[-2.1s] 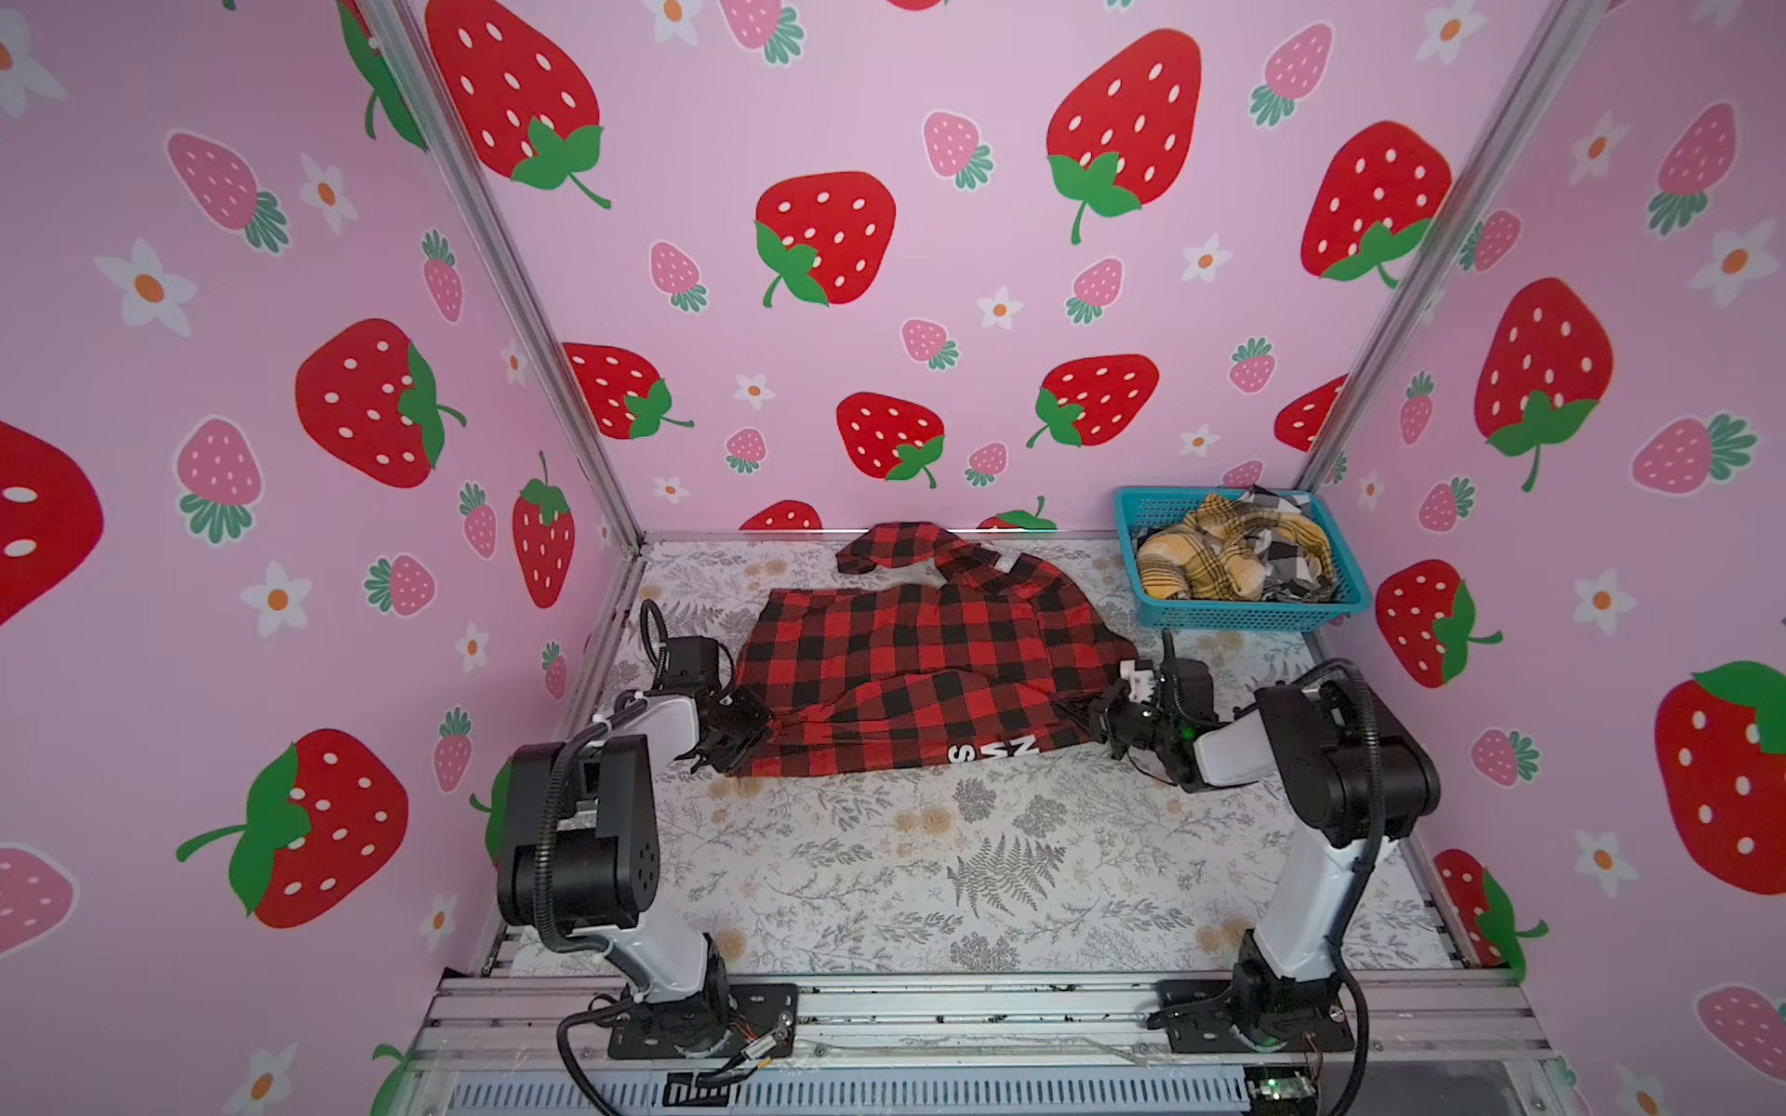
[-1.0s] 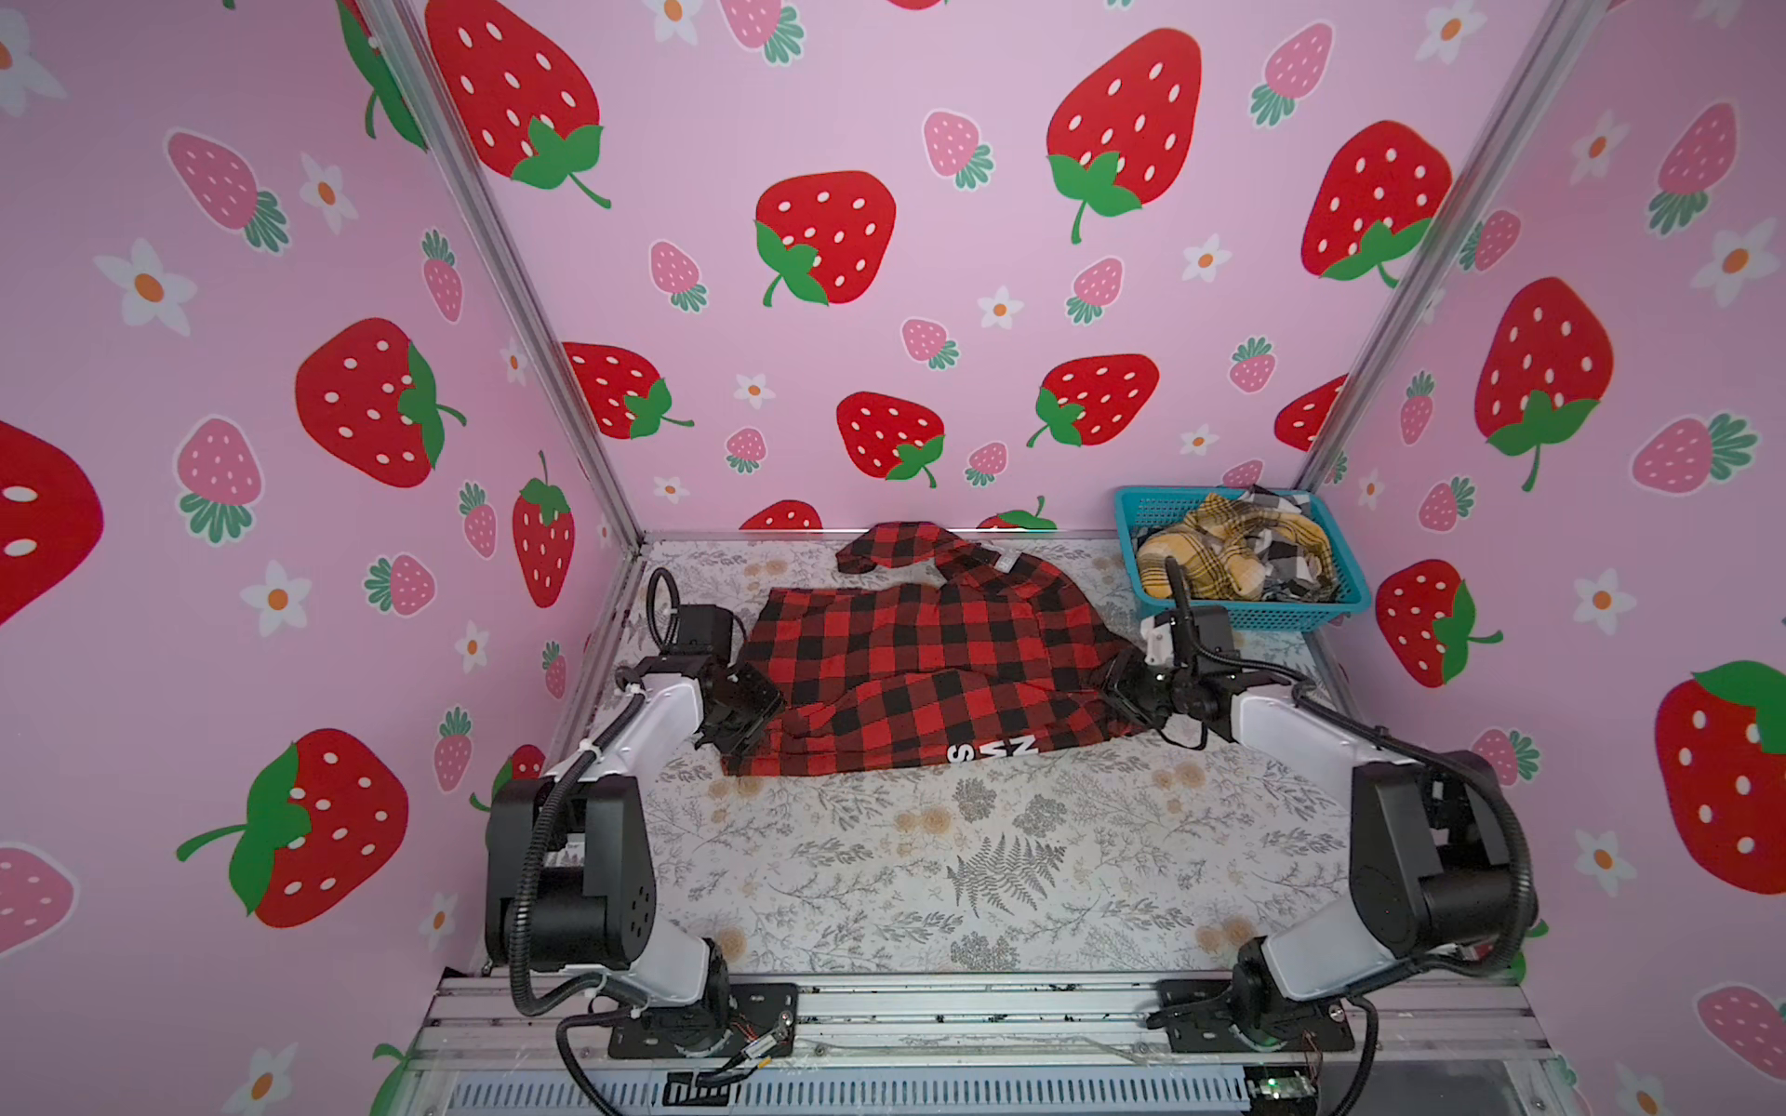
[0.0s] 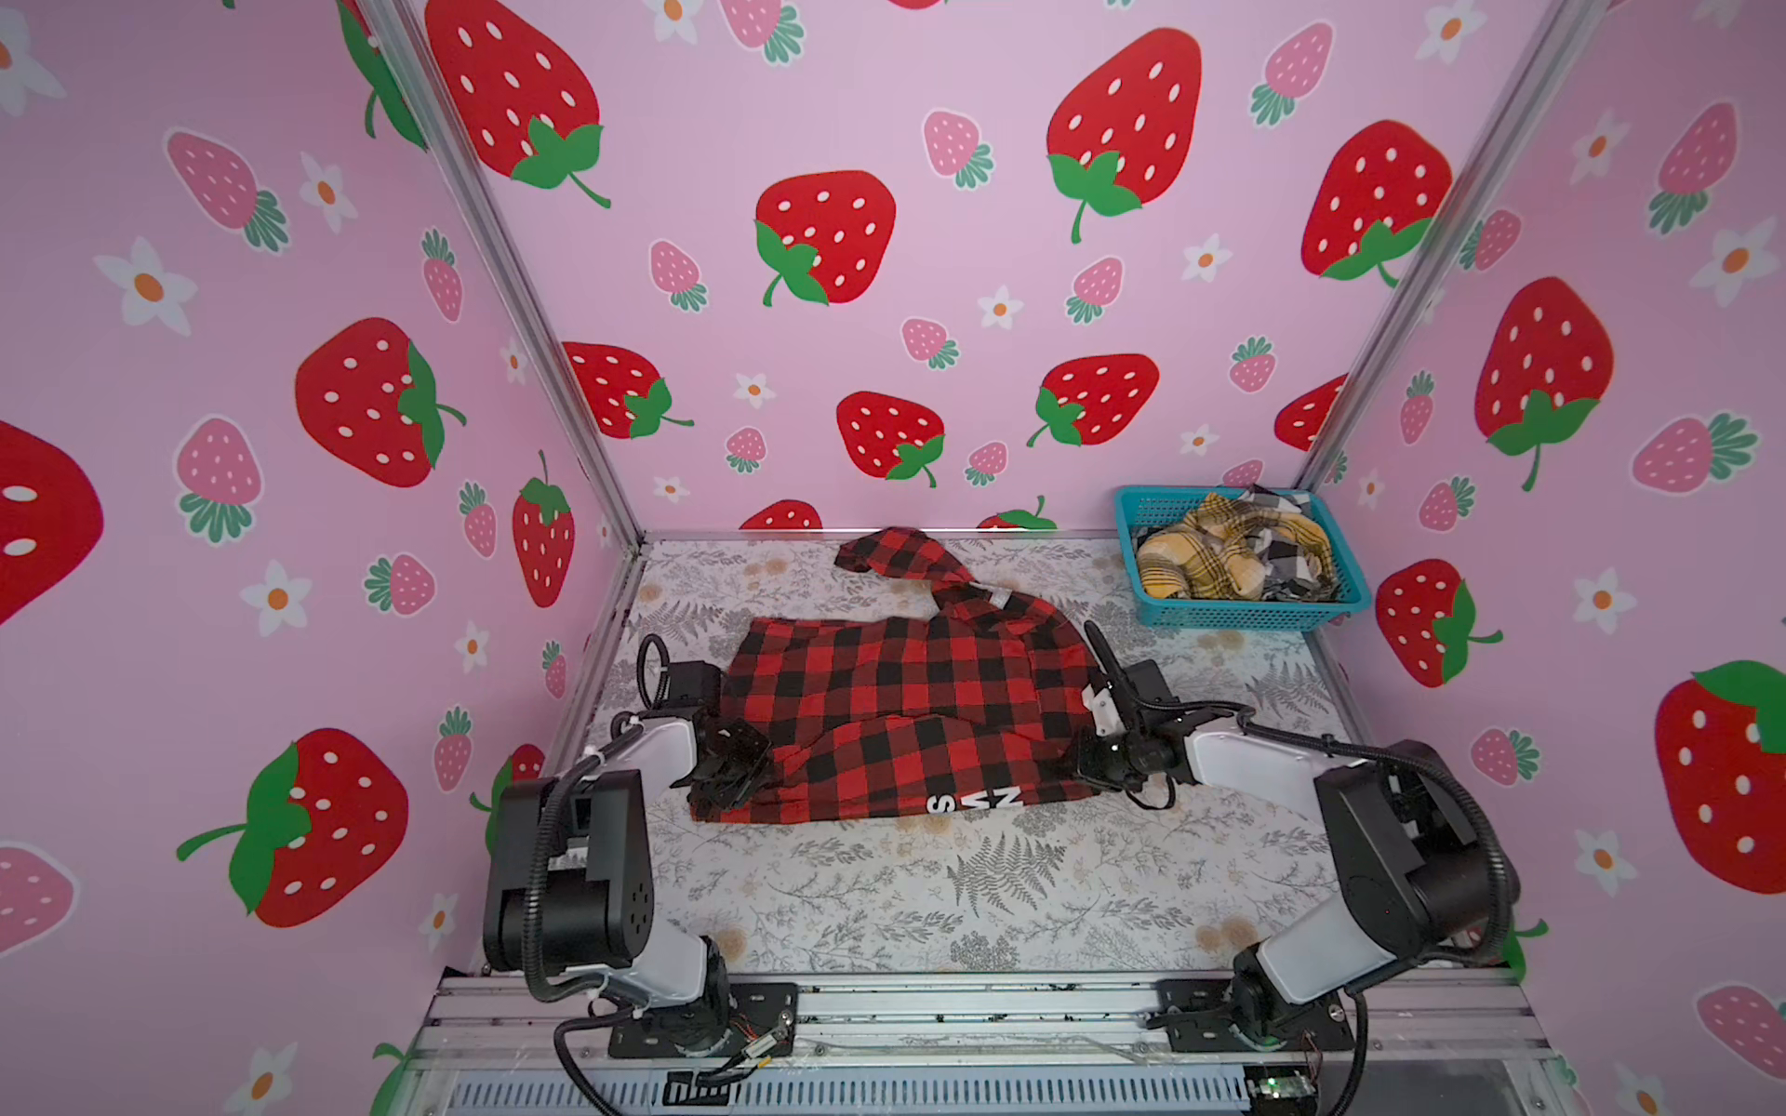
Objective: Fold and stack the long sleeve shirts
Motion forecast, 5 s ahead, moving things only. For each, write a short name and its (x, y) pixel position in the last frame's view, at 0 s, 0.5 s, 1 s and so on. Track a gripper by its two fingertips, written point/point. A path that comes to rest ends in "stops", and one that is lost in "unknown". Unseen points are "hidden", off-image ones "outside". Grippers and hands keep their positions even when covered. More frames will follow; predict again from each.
red and black plaid shirt: (904, 703) (913, 719) (918, 720) (918, 720) (918, 720) (918, 717) (921, 714) (921, 721) (921, 728) stops
robot's left gripper: (768, 777)/(772, 772) (718, 610)/(752, 585) (738, 647)/(773, 629) (760, 631)/(777, 623) (772, 631)/(772, 631) (758, 615)/(758, 615) (745, 622)/(745, 622) (727, 664)/(727, 664) (735, 715)/(735, 715) (722, 719)/(722, 719) (704, 759)/(724, 736)
robot's right gripper: (1059, 769)/(1071, 773) (1026, 618)/(1063, 627) (1015, 611)/(1057, 611) (1004, 612)/(1046, 605) (999, 593)/(1024, 586) (1042, 579)/(1042, 579) (1050, 602)/(1050, 602) (1066, 628)/(1066, 628) (1066, 693)/(1066, 693) (1074, 680)/(1074, 680) (1058, 686)/(1084, 696)

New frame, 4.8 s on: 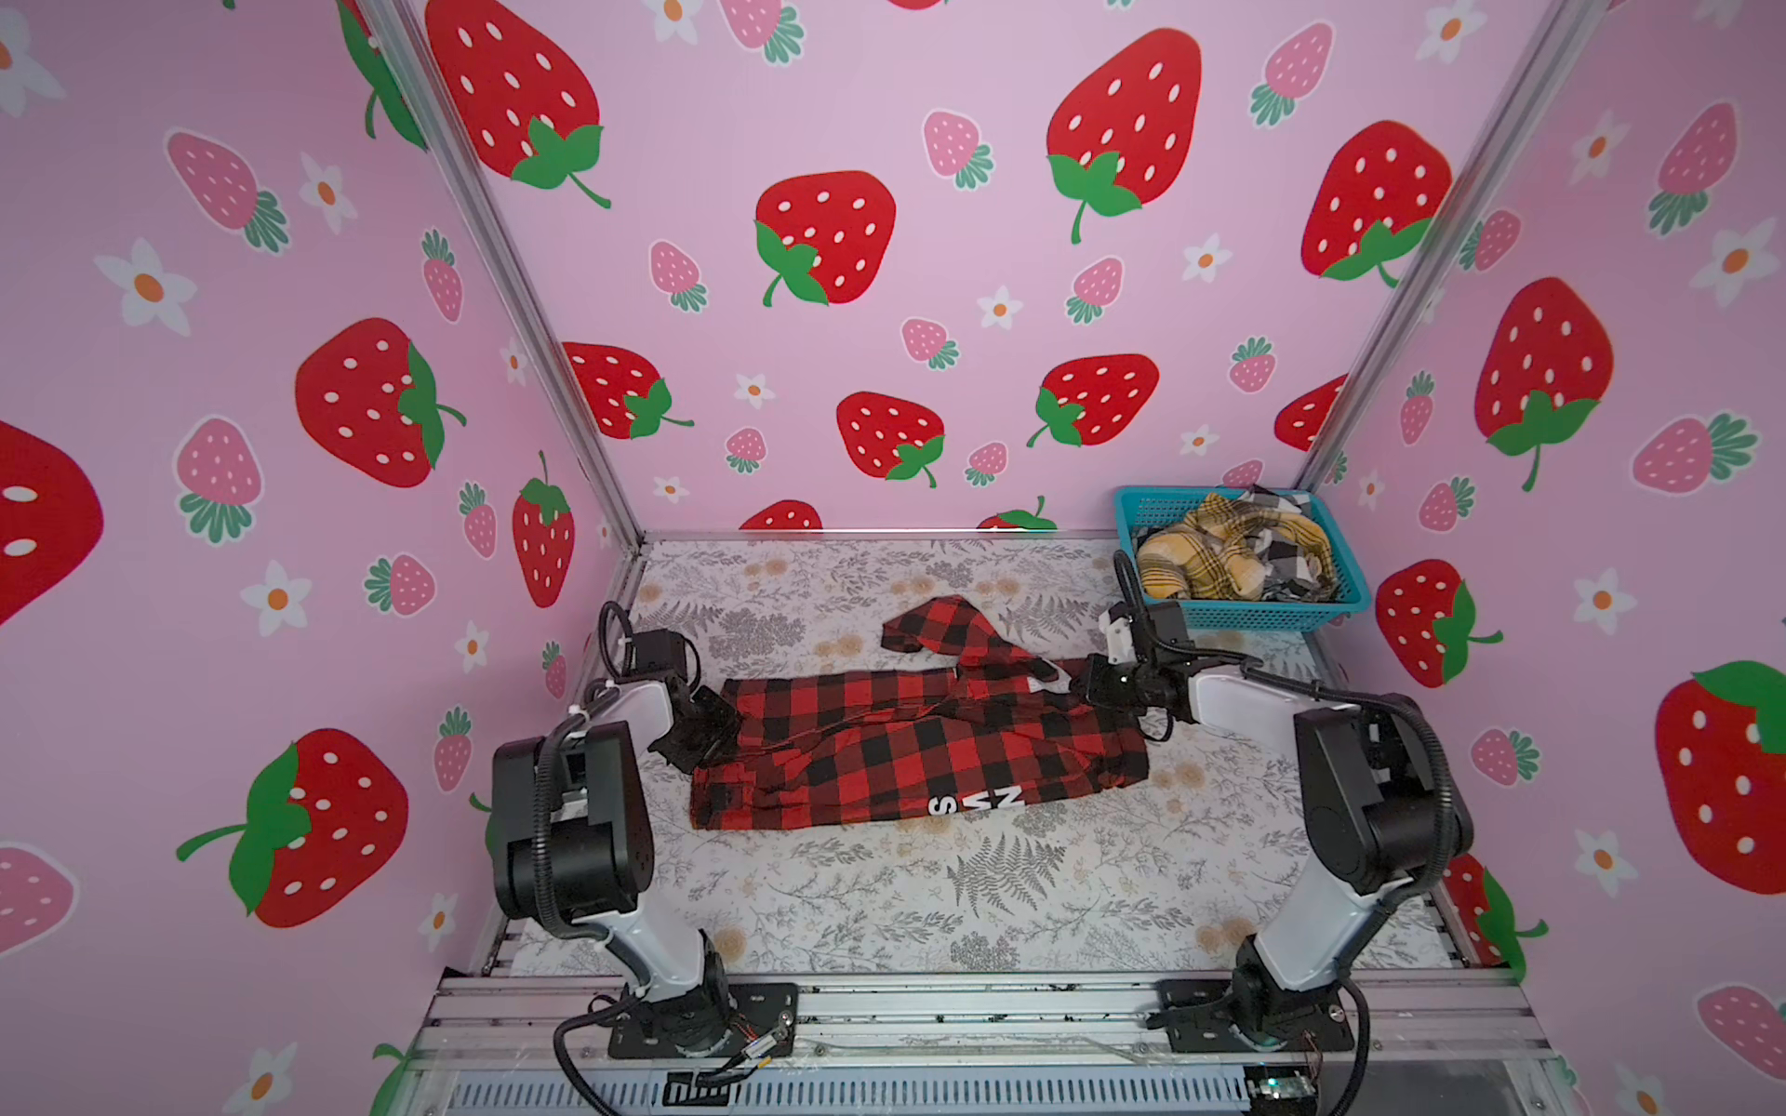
robot's left gripper: (716, 749)/(730, 732) (709, 675)/(711, 673) (761, 727)/(761, 727) (762, 730)/(762, 730) (760, 723)/(761, 723) (826, 650)/(855, 615) (855, 703)/(880, 667) (862, 716)/(883, 684) (871, 702)/(886, 679) (900, 646)/(901, 646) (971, 731)/(995, 746)
robot's right gripper: (1069, 684)/(1076, 687) (1031, 628)/(1070, 633) (931, 642)/(969, 628) (913, 641)/(937, 629) (930, 597)/(930, 597) (948, 620)/(948, 620) (927, 697)/(955, 693) (986, 669)/(1012, 673) (1020, 672)/(1045, 680) (1026, 680)/(1050, 689) (1050, 661)/(1073, 671)

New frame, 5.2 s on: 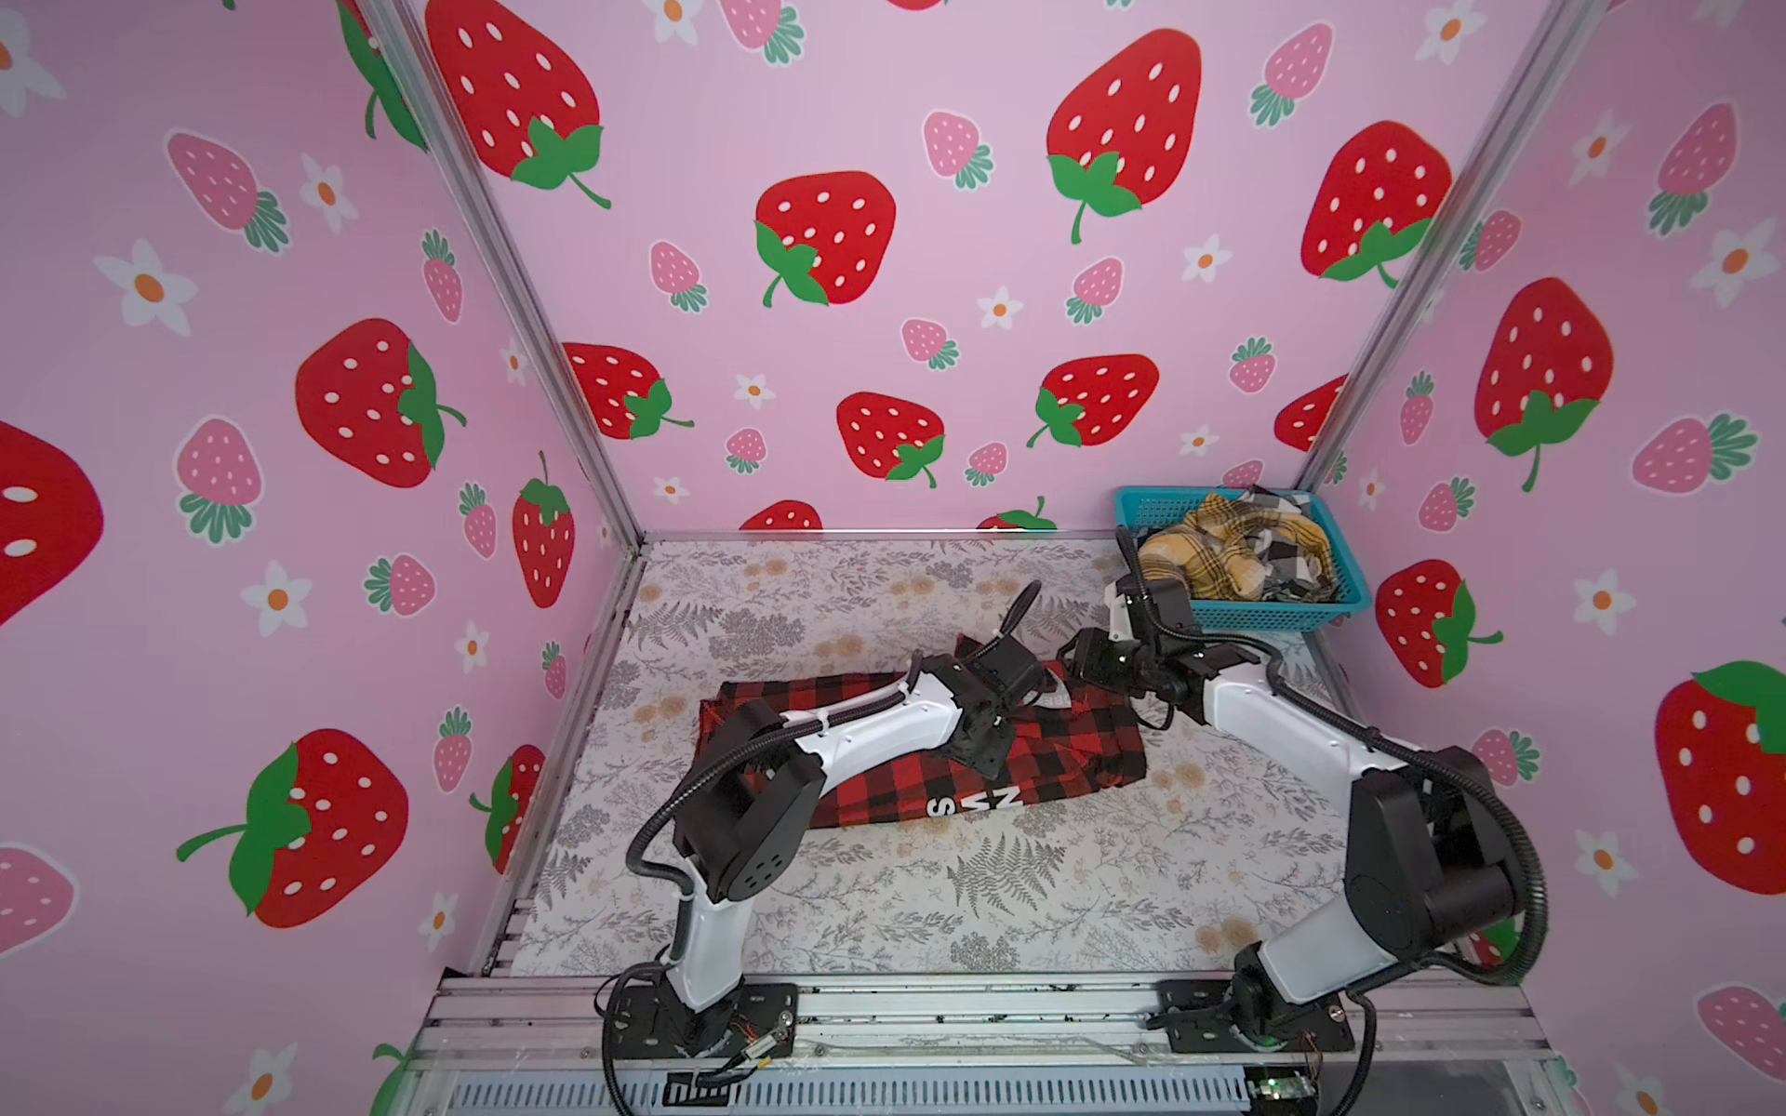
robot's left gripper: (958, 736)/(991, 752) (917, 716)/(940, 695) (952, 708)/(968, 685) (966, 727)/(985, 702) (973, 730)/(990, 709) (998, 706)/(998, 706) (936, 644)/(936, 644) (804, 683)/(804, 683) (818, 699)/(818, 699) (797, 700)/(797, 700) (746, 648)/(746, 647)
robot's right gripper: (1055, 654)/(1079, 665) (969, 684)/(1001, 685) (987, 716)/(996, 715) (1010, 707)/(1019, 709) (1018, 720)/(1025, 721) (1029, 714)/(1033, 715) (1035, 671)/(1069, 692) (1021, 663)/(1046, 695) (1049, 677)/(1079, 700) (1064, 684)/(1064, 684) (1056, 696)/(1057, 696)

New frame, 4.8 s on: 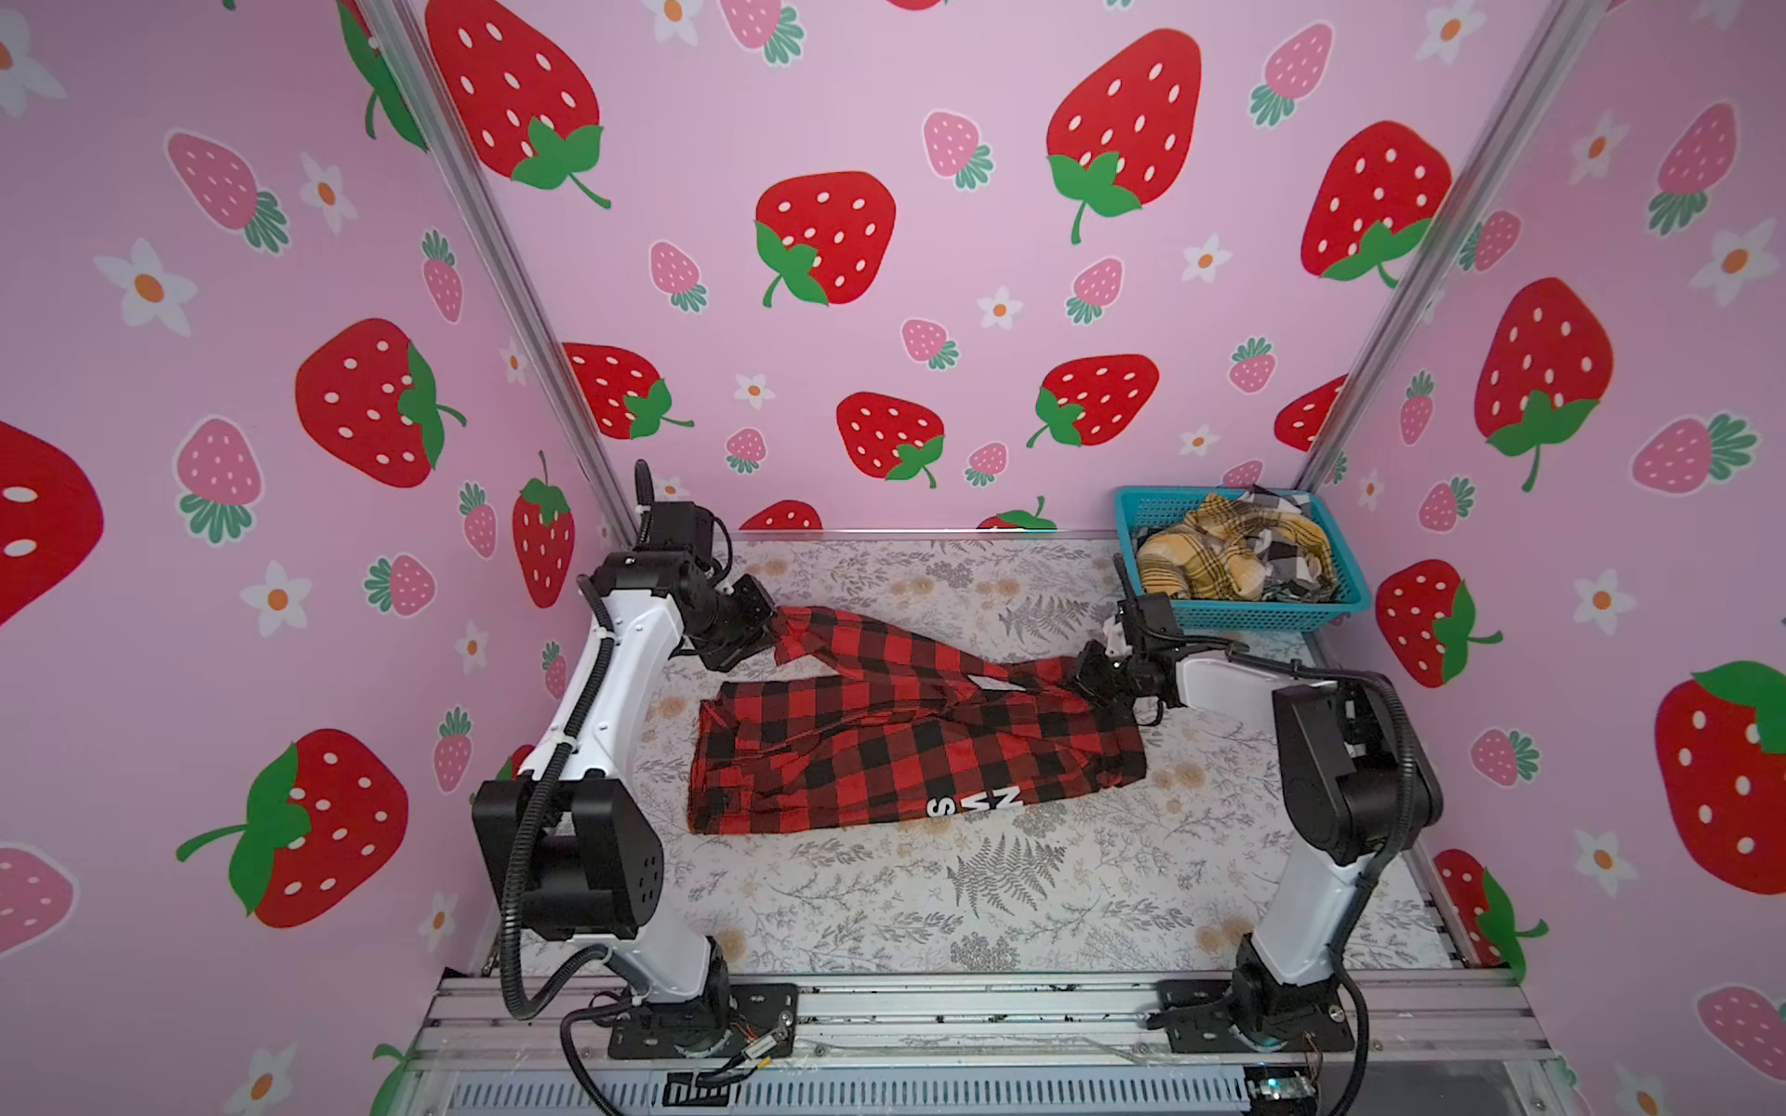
robot's left gripper: (775, 636)/(775, 635) (730, 735)/(730, 735) (726, 703)/(726, 703) (718, 731)/(728, 718) (704, 740)/(726, 710) (726, 748)/(741, 722) (731, 732)/(731, 731) (719, 713)/(719, 713) (720, 753)/(726, 740) (714, 738)/(714, 738) (703, 722)/(703, 722)
robot's right gripper: (1063, 683)/(1063, 683) (1044, 711)/(1044, 711) (1042, 689)/(1043, 689) (1033, 685)/(1046, 697) (1037, 688)/(1063, 707) (1020, 691)/(1044, 711) (1038, 701)/(1038, 701) stops

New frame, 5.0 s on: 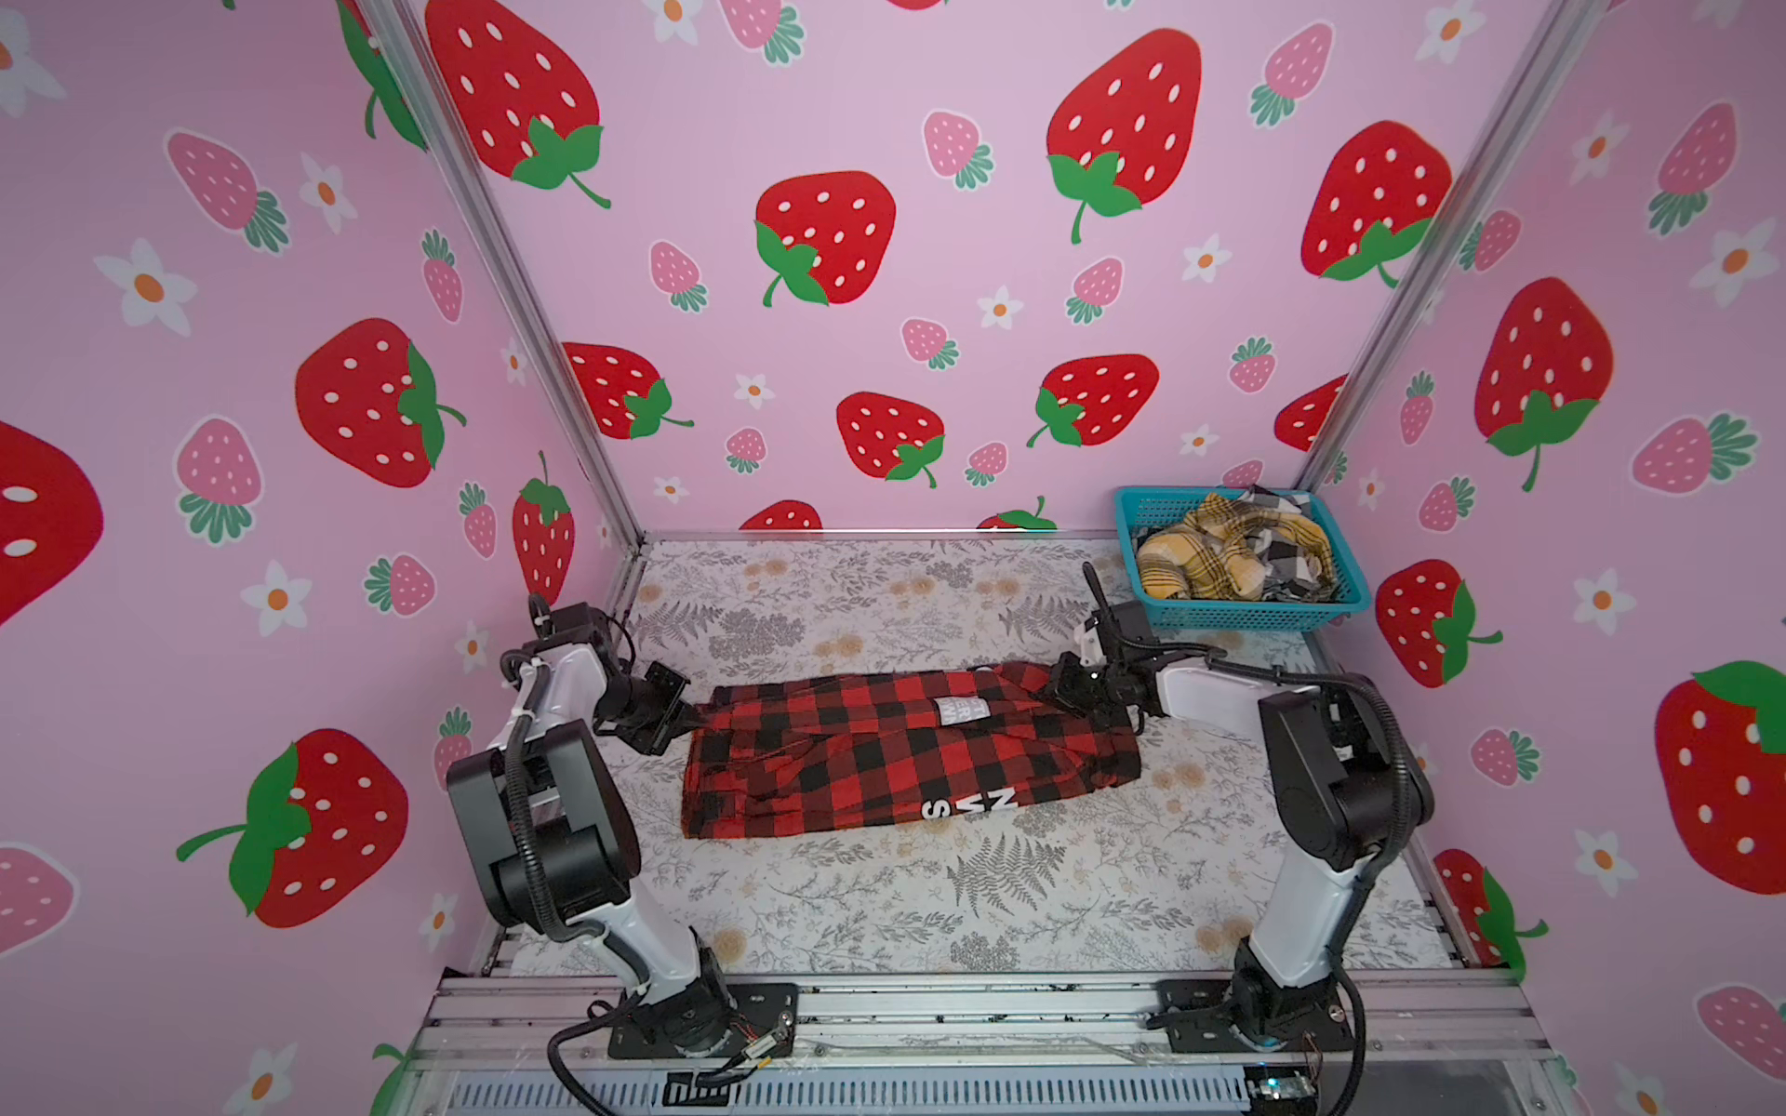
red and black plaid shirt: (907, 751) (907, 751) (907, 751) (907, 751) (907, 751) (876, 726) (918, 723) (948, 717) (962, 705) stops
robot's left gripper: (703, 722)/(703, 722) (693, 762)/(708, 736) (790, 678)/(791, 678) (758, 731)/(758, 731) (758, 731)/(758, 731) (755, 733)/(755, 733) (864, 784)/(880, 773) (877, 750)/(877, 750) (930, 821)/(930, 821) (902, 741)/(915, 737) (866, 807)/(897, 780)
robot's right gripper: (1039, 694)/(1039, 695) (1029, 696)/(1057, 712) (1029, 656)/(1039, 659) (1042, 707)/(1050, 709) (1020, 737)/(1047, 738) (1015, 744)/(1031, 749) (1023, 598)/(1041, 602) (987, 746)/(1006, 750) (989, 670)/(1005, 674) (1026, 713)/(1063, 716) (1028, 799)/(1073, 811)

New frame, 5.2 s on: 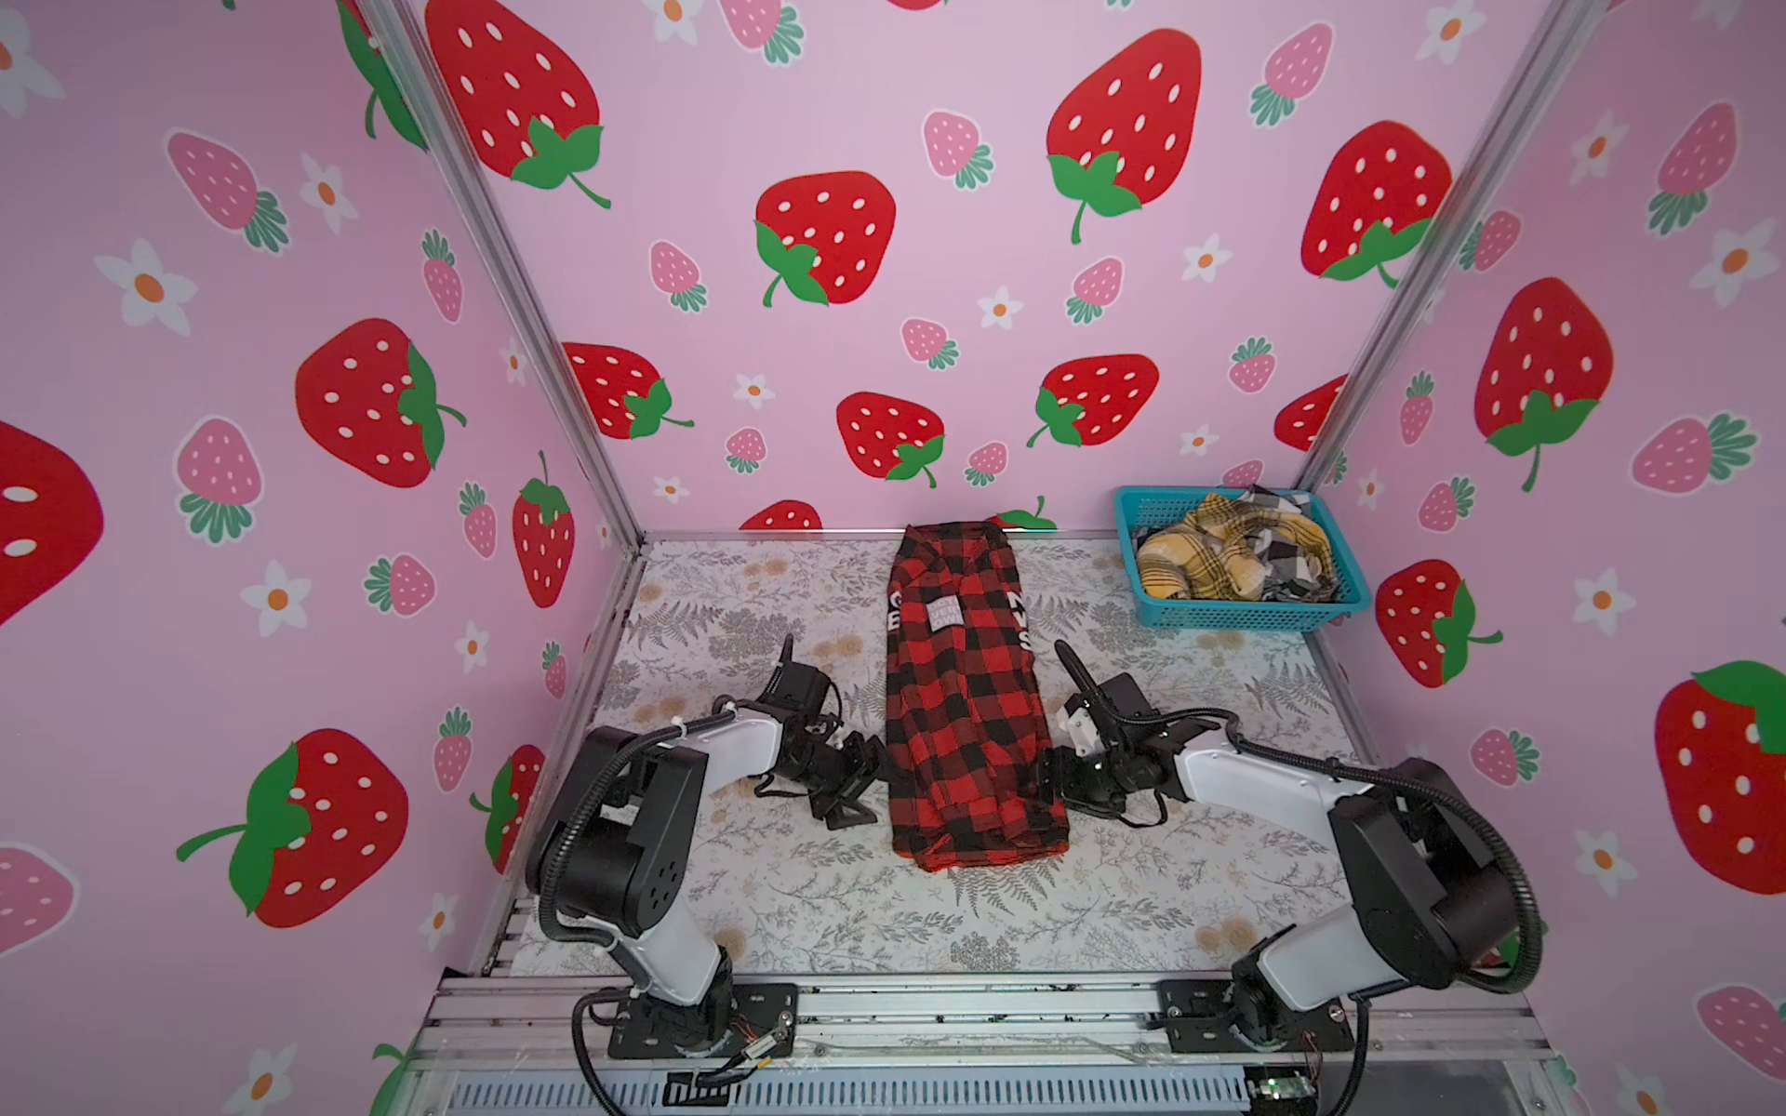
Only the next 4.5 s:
red and black plaid shirt: (968, 700) (968, 700) (968, 700) (969, 701) (974, 703) (974, 703) (974, 703) (975, 704) (974, 717) (968, 761)
robot's left gripper: (877, 813)/(909, 780) (910, 772)/(934, 756) (944, 804)/(960, 795) (950, 790)/(950, 790) (927, 828)/(950, 816) (878, 803)/(917, 776) (904, 818)/(935, 792) (925, 816)/(935, 808) (931, 837)/(931, 837) (922, 898)/(922, 898)
robot's right gripper: (1019, 792)/(1060, 806) (1030, 793)/(1069, 805) (1033, 795)/(1071, 807) (1034, 795)/(1072, 806) (1036, 795)/(1078, 807) (1041, 793)/(1083, 808) (1031, 797)/(1064, 812) (1038, 807)/(1052, 814) (1048, 829)/(1052, 831) (1056, 881)/(1061, 882)

